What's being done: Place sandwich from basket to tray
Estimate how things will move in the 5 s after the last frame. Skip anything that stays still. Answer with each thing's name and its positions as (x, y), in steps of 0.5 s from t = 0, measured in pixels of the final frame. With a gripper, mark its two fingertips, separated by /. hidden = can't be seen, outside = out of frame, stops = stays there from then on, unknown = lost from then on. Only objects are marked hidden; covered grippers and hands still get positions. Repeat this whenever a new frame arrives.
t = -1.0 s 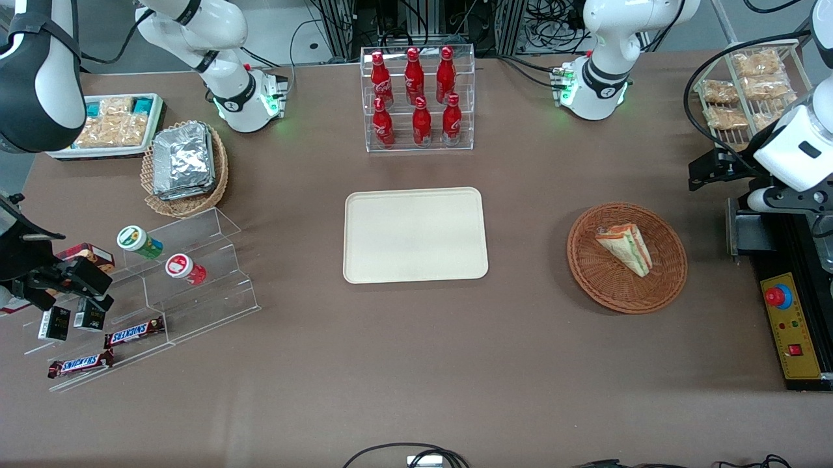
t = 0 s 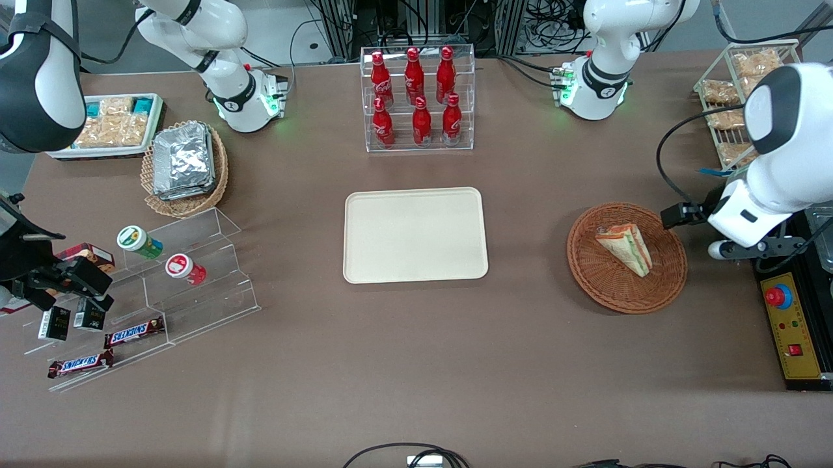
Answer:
wrapped triangular sandwich: (627, 247) (627, 247) (627, 247) (627, 247) (627, 247) (627, 247) (639, 237) (587, 236) (533, 235) (485, 233) (453, 230)
gripper: (667, 225)/(713, 221) (646, 241)/(684, 228) (634, 245)/(665, 228) (622, 248)/(650, 230) (613, 251)/(638, 233) (618, 247)/(629, 239) (634, 234)/(640, 230) (594, 230)/(602, 227) (530, 224)/(538, 224) (475, 217)/(482, 218) (450, 218)/(457, 219)

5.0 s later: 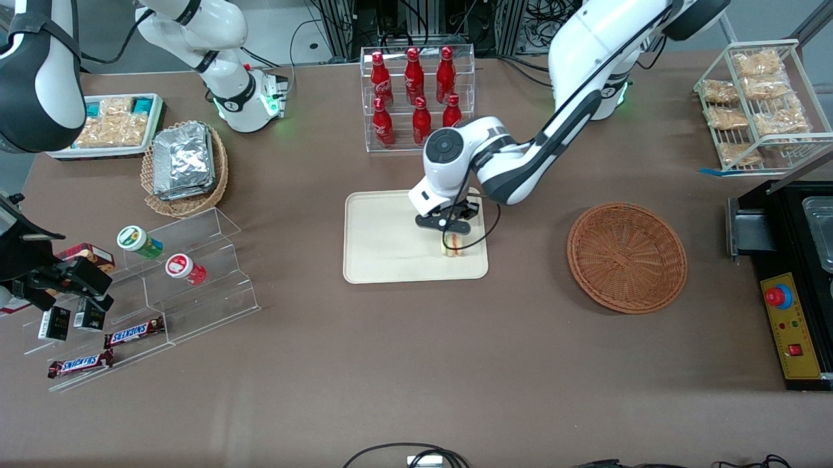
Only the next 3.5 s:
gripper: (449, 218)/(456, 219) (445, 221)/(455, 222) (435, 225)/(467, 226) (450, 244)/(486, 240) (508, 269)/(546, 254) (591, 272)/(634, 254) (670, 237)/(722, 225) (707, 204)/(761, 196)

